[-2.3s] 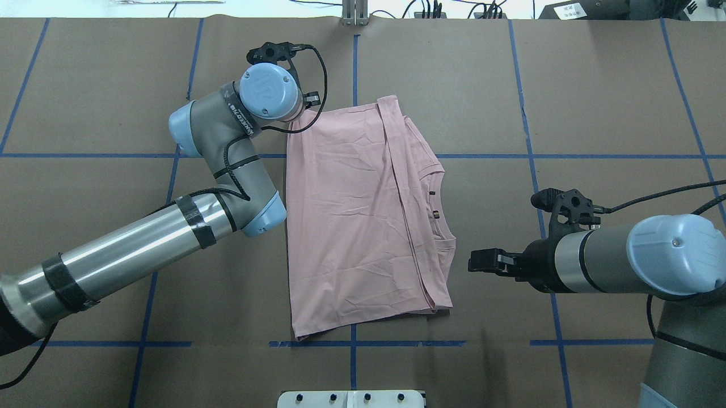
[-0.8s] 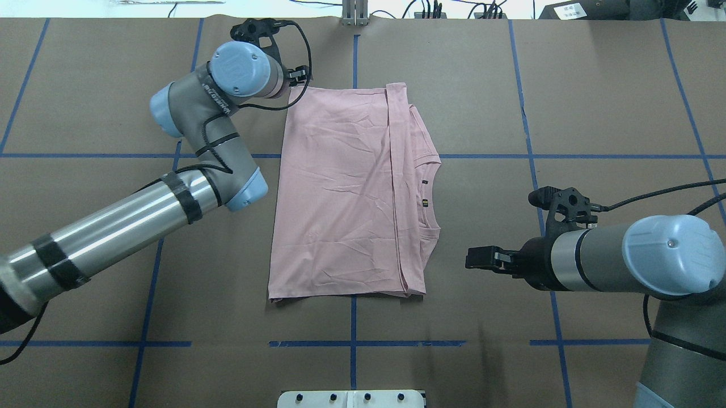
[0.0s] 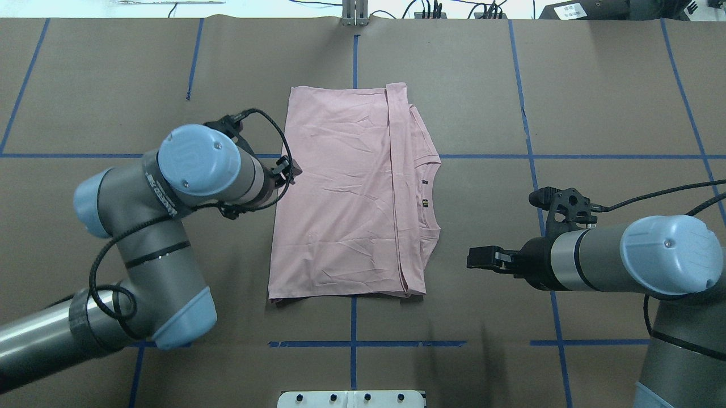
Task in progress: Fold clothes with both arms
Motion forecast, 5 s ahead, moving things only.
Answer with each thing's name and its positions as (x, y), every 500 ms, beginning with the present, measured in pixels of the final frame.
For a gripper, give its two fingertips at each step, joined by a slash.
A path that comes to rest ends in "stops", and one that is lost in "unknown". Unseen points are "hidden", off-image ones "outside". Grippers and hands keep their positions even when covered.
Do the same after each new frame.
robot's left gripper: (255, 205)/(291, 181) (268, 277)/(300, 249) (263, 297)/(295, 269) (266, 300)/(293, 277) (270, 304)/(293, 285) (281, 297)/(284, 295) (279, 300)/(280, 300) stops
robot's right gripper: (469, 262)/(512, 271) (470, 261)/(513, 270) (470, 261)/(513, 270) (471, 259)/(514, 268) (471, 258)/(514, 268) (472, 257)/(515, 267) (471, 260)/(514, 271) (430, 267)/(472, 286) (395, 274)/(435, 296) (390, 273)/(428, 294) (392, 273)/(429, 294)

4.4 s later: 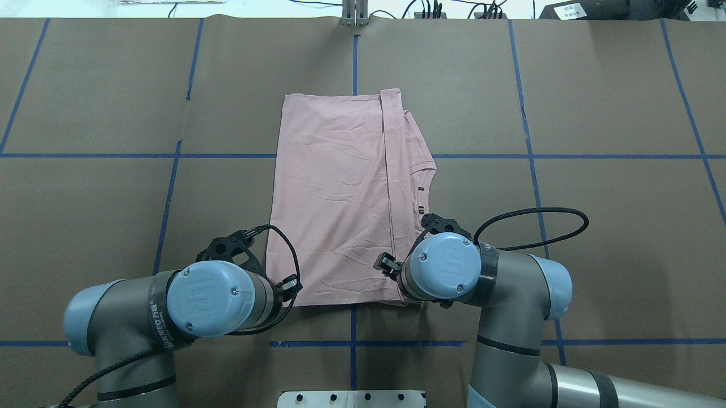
pink shirt: (347, 201) (347, 201) (347, 201) (347, 201) (347, 203) (349, 217) (353, 251) (353, 250) (354, 225) (357, 214) (355, 192)
robot's left gripper: (277, 302)/(278, 301) (278, 302)/(279, 301) (278, 302)/(279, 301) (278, 301)/(279, 300) (278, 301)/(279, 301) (278, 308)/(279, 307) (282, 354)/(283, 353) (284, 346)/(286, 346) (276, 281)/(277, 280) (284, 246)/(285, 246) (287, 167)/(288, 166)
robot's right gripper: (389, 273)/(428, 295) (392, 273)/(429, 294) (395, 276)/(424, 292) (405, 283)/(407, 284) (403, 283)/(404, 284) (410, 290)/(412, 291) (408, 320)/(410, 321) (408, 305)/(410, 306) (414, 259)/(416, 260) (411, 214)/(413, 215) (399, 145)/(400, 147)

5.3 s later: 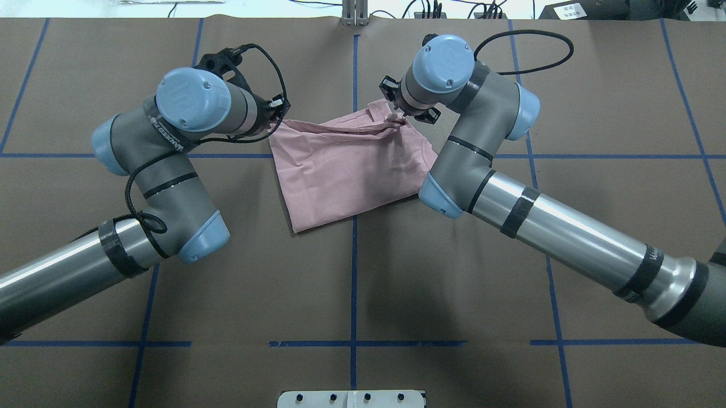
robot's left gripper: (270, 122)/(276, 119) (240, 103)/(273, 86) (203, 89)/(242, 74) (82, 68)/(133, 68) outside outside outside outside outside outside outside
robot's right gripper: (399, 108)/(405, 111) (409, 65)/(441, 84) (496, 50)/(535, 58) (641, 67)/(686, 61) outside outside outside outside stops

